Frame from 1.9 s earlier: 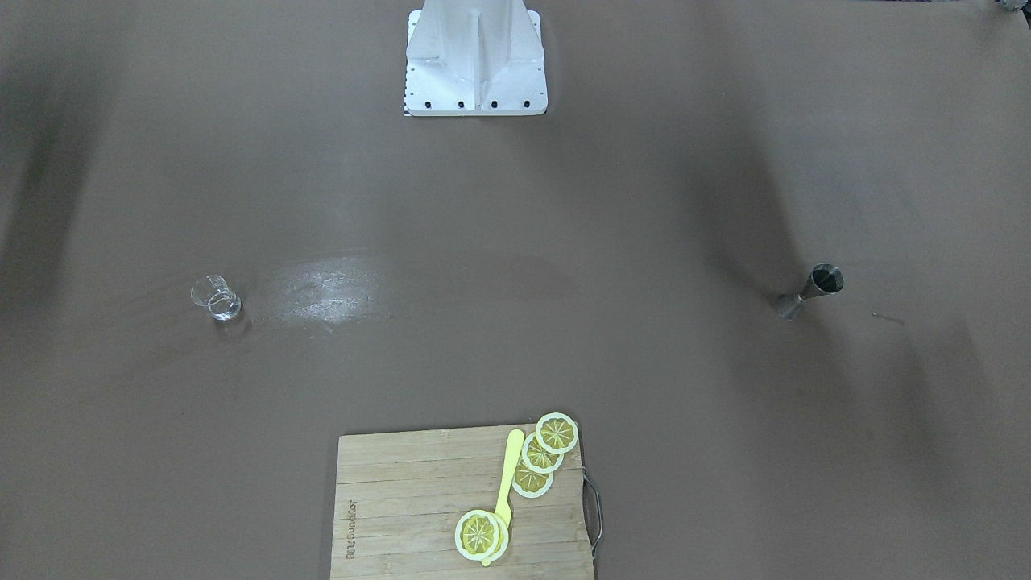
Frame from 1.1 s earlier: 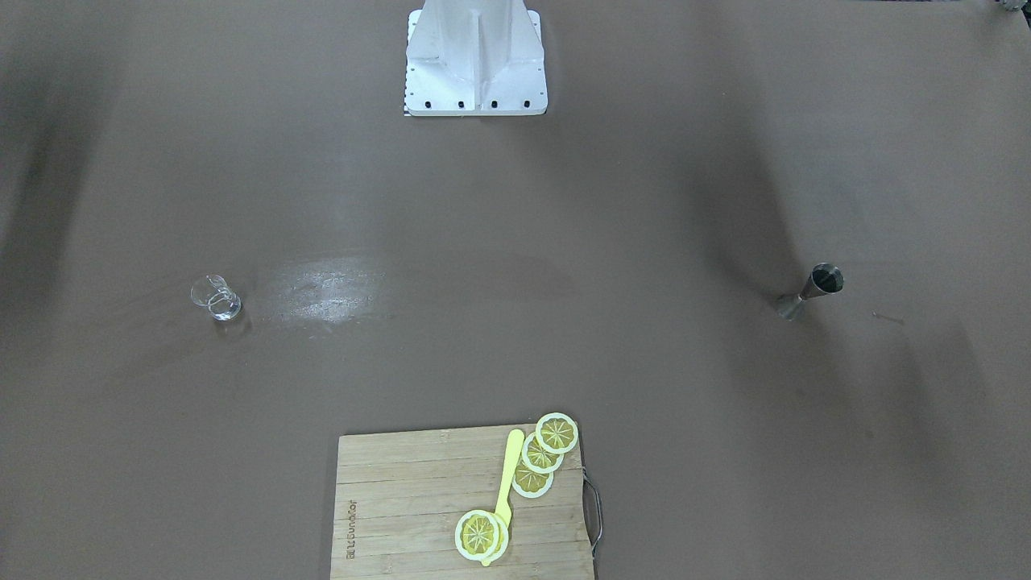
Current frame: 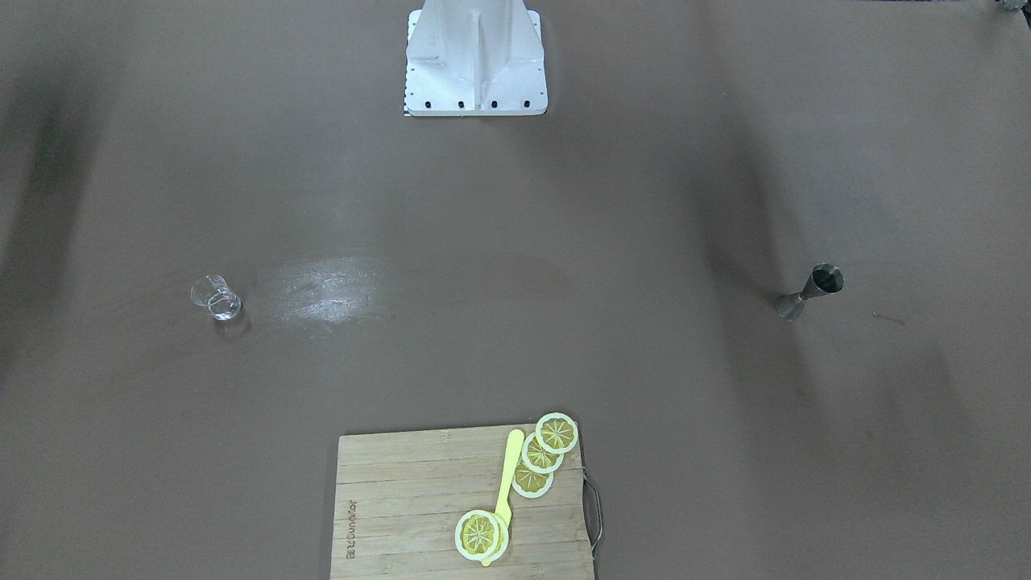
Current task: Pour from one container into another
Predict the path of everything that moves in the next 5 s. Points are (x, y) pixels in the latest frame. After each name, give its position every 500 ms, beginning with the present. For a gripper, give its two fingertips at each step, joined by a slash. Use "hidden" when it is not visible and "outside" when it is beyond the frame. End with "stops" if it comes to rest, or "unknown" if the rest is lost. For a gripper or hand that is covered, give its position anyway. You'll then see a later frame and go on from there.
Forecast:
robot's left gripper: outside outside/(1025, 230) (958, 195)/(921, 217) (919, 188)/(878, 204) (841, 188)/(795, 199) (805, 166)/(759, 170) (809, 176)/(759, 181) (818, 195)/(768, 204) (824, 214)/(775, 225) (832, 223)/(785, 235) (827, 237)/(780, 249)
robot's right gripper: outside outside outside outside (56, 213)/outside (98, 218)/(45, 265) (128, 229)/(91, 281) (143, 230)/(124, 284) (134, 241)/(117, 297) (129, 243)/(111, 299) (127, 248)/(107, 304)

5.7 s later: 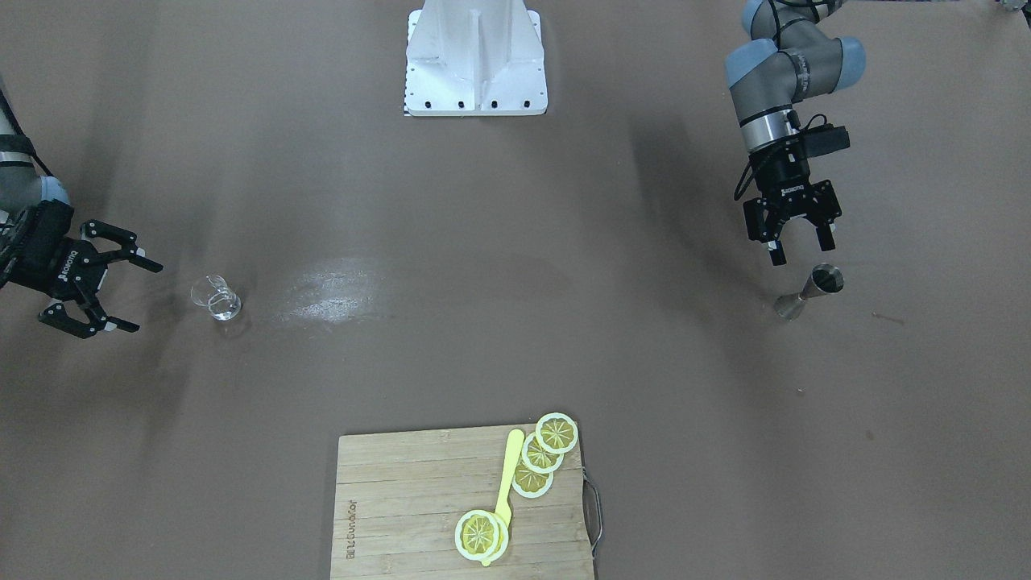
robot's left gripper: (827, 252)/(782, 265) (829, 261)/(784, 276) (823, 275)/(779, 291) (836, 281)/(792, 297) (832, 289)/(789, 305) (827, 296)/(787, 311) (826, 298)/(791, 311) (828, 298)/(795, 311) (820, 304)/(806, 310) (821, 305)/(810, 310) (838, 306)/(826, 311)
robot's right gripper: (160, 272)/(137, 326) (193, 268)/(174, 321) (208, 266)/(190, 318) (216, 268)/(200, 318) (214, 266)/(198, 316) (213, 270)/(197, 319) (215, 275)/(200, 325) (219, 279)/(204, 329) (222, 281)/(205, 331) (227, 281)/(211, 329) (231, 282)/(216, 327)

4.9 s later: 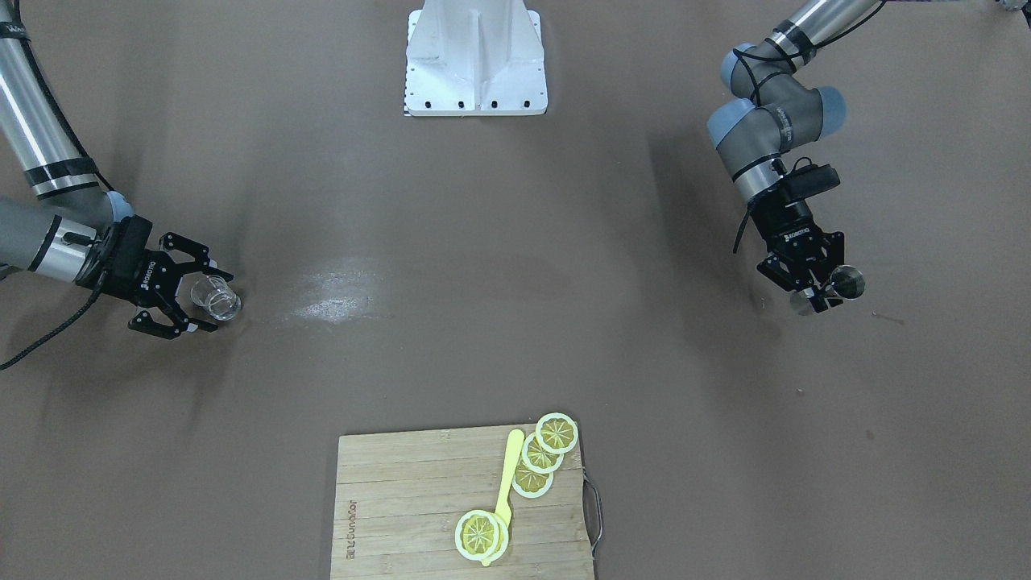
small clear glass measuring cup: (217, 298) (217, 298) (217, 298) (217, 297) (216, 296) (216, 294) (217, 293) (224, 291) (243, 273) (266, 250) (297, 213)
steel double-cone jigger: (828, 292) (800, 290) (715, 287) (612, 275) (529, 254) (488, 239) (482, 228) (475, 221) (466, 203) (458, 184) (460, 188)
robot's left gripper: (835, 306)/(823, 311) (824, 304)/(811, 308) (735, 309)/(719, 311) (591, 296)/(576, 292) (516, 272)/(503, 264) (490, 264)/(479, 255) (481, 253)/(471, 244) (472, 247)/(464, 237) (455, 211)/(449, 201) (452, 206)/(445, 196) (458, 214)/(451, 205)
robot's right gripper: (230, 281)/(215, 328) (232, 284)/(218, 326) (233, 285)/(219, 326) (234, 286)/(222, 324) (235, 289)/(225, 320) (235, 291)/(226, 319) (238, 290)/(228, 317) (246, 288)/(237, 317) (263, 280)/(254, 309) (288, 252)/(278, 283) (315, 209)/(305, 240)

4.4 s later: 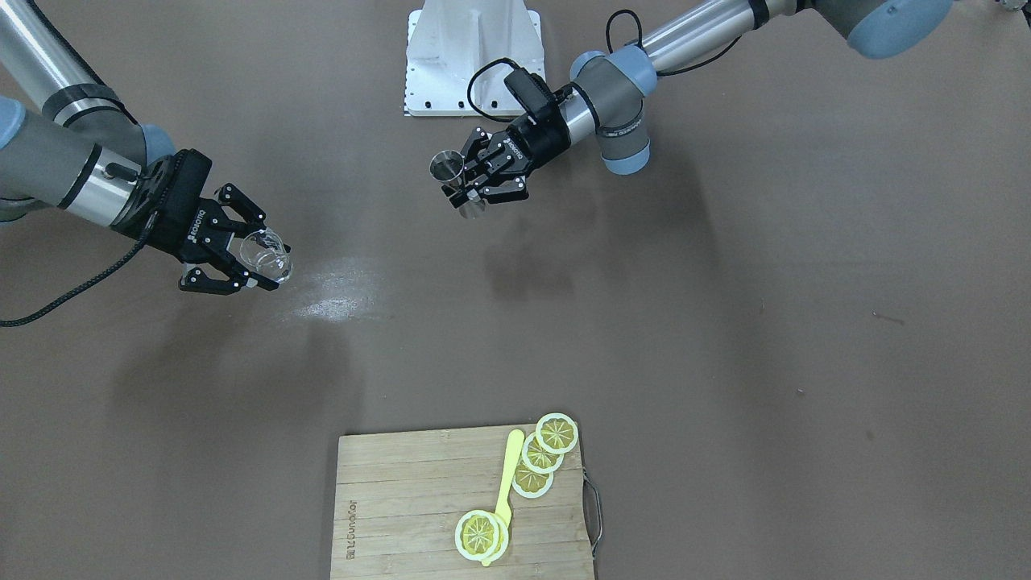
small clear glass measuring cup: (263, 255) (294, 217) (325, 179) (353, 150) (367, 153) (376, 157) (384, 159) stops
robot's right gripper: (286, 256)/(275, 286) (312, 215)/(301, 246) (339, 171)/(335, 198) (357, 161)/(361, 187) (366, 164)/(370, 191) (375, 168)/(378, 196) (379, 169)/(380, 198) (377, 162)/(378, 191) (380, 150)/(381, 180) stops

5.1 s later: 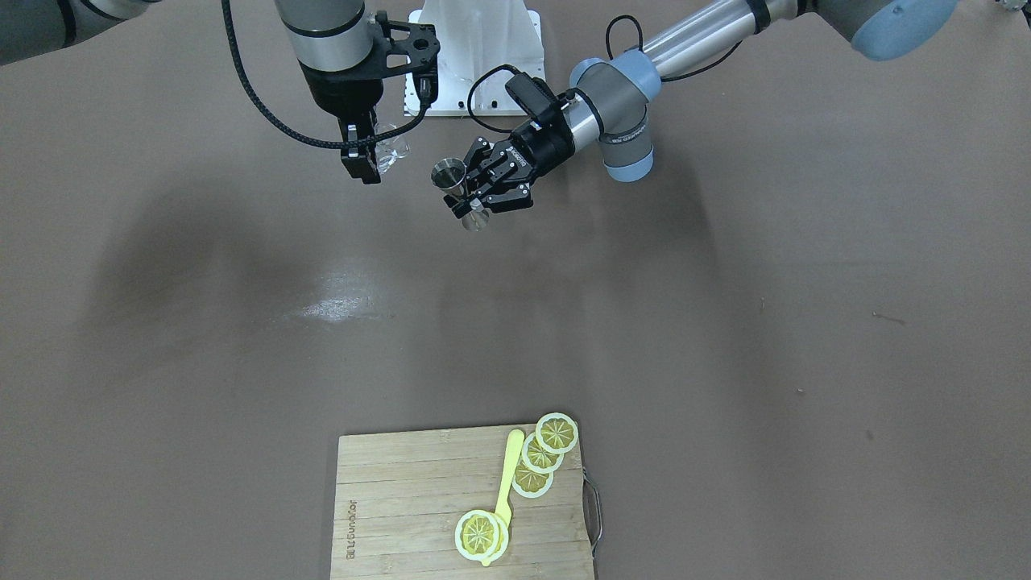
robot's right gripper: (372, 152)/(372, 181) (373, 154)/(374, 182) (381, 153)/(382, 181) (386, 153)/(387, 182) (382, 149)/(382, 178) (381, 144)/(380, 174) (386, 144)/(387, 174) (391, 152)/(393, 182) (384, 156)/(387, 187) (381, 151)/(383, 181) (385, 145)/(389, 175)

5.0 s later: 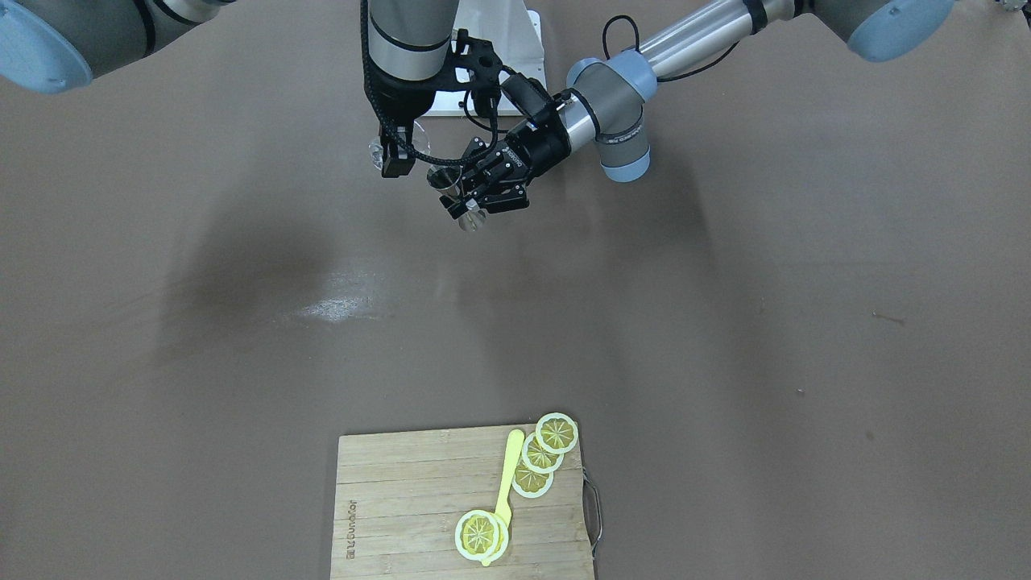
small clear glass measuring cup: (398, 145) (397, 148) (397, 150) (398, 154) (403, 160) stops
robot's right gripper: (385, 145)/(389, 175) (380, 141)/(384, 172) (380, 144)/(383, 175) (387, 152)/(391, 183) (391, 158)/(394, 189) stops

